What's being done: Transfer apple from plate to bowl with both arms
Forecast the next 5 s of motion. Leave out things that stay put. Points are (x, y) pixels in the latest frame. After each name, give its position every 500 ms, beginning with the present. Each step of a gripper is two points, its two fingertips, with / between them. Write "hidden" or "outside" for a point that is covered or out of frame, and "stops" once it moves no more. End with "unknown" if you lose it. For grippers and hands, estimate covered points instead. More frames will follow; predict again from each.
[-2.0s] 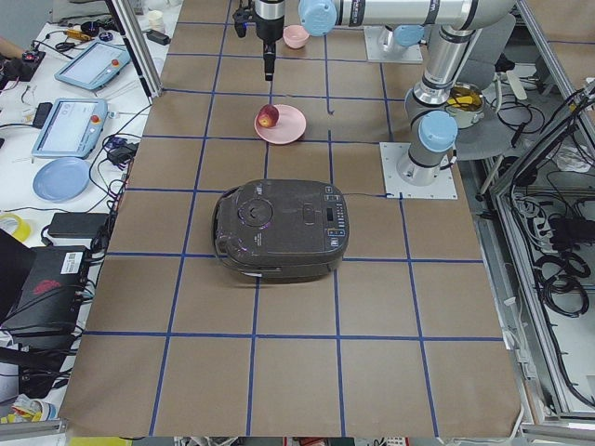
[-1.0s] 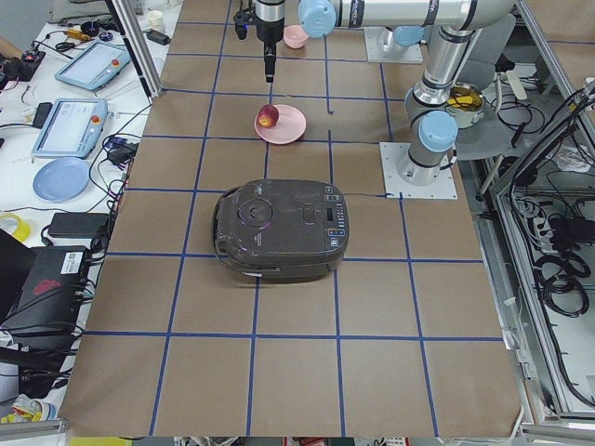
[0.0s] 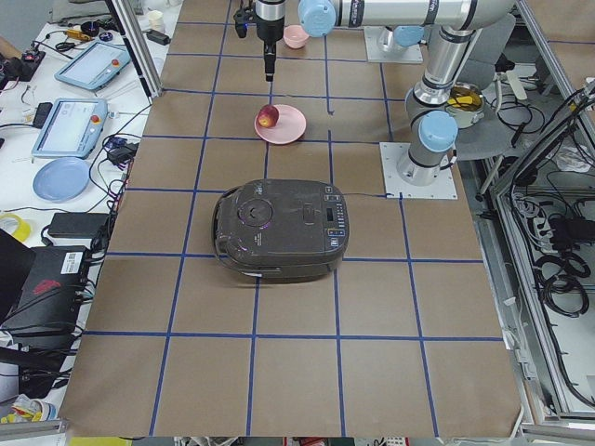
left gripper: (270, 81)/(271, 72) (270, 81)/(271, 72) (270, 81)/(271, 72) (268, 81)/(269, 73) (267, 85)/(268, 76) (264, 94)/(265, 85) (265, 111)/(266, 100) (265, 119)/(267, 109) (266, 123)/(268, 113) (266, 122)/(269, 112) (263, 115)/(266, 106)
right gripper: outside outside outside outside outside outside (292, 16)/(291, 10) (294, 24)/(293, 18) (296, 32)/(294, 27) (296, 34)/(295, 31) (296, 38)/(295, 34)

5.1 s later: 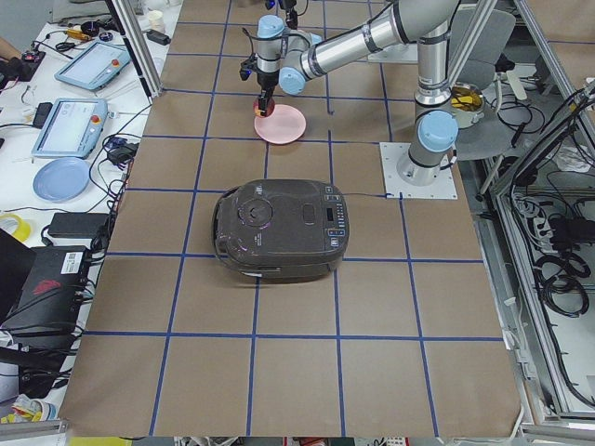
red apple: (264, 107) (266, 100) (269, 90) (273, 78) (280, 65) (286, 54) (291, 53) (294, 62) (295, 67) stops
left gripper: (262, 114)/(266, 105) (265, 108)/(268, 98) (269, 97)/(271, 87) (274, 87)/(275, 76) (282, 74)/(281, 65) (290, 63)/(287, 54) (294, 63)/(292, 54) (295, 69)/(295, 60) (295, 69)/(296, 60) (289, 67)/(290, 59) (277, 71)/(279, 62)
right gripper: (296, 38)/(295, 34) (295, 50)/(294, 46) (295, 52)/(294, 47) (295, 52)/(294, 46) outside outside outside outside outside outside outside

